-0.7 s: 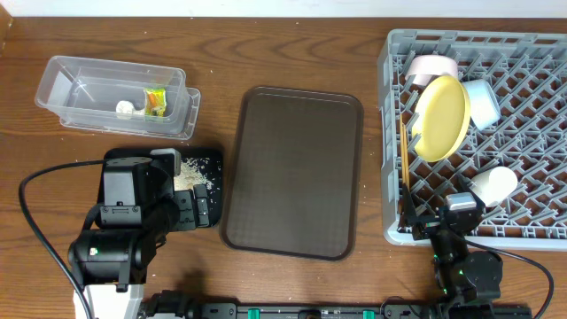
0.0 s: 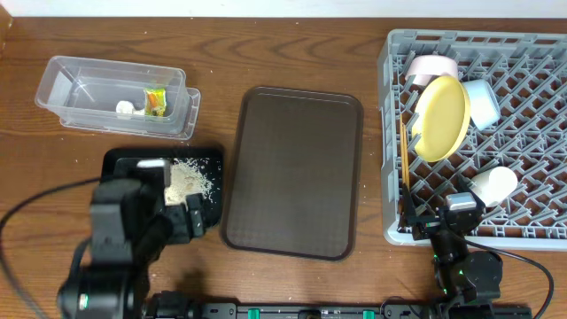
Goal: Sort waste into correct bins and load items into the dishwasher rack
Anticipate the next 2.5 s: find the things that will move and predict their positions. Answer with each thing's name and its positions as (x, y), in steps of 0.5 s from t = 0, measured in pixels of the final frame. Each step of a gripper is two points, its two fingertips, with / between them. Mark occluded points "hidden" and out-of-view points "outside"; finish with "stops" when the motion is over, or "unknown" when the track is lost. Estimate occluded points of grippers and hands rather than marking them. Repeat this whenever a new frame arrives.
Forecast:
robot's left gripper: (154, 199)/(200, 198) (149, 221)/(195, 218) (147, 176)/(192, 174) (156, 182)/(199, 180) stops

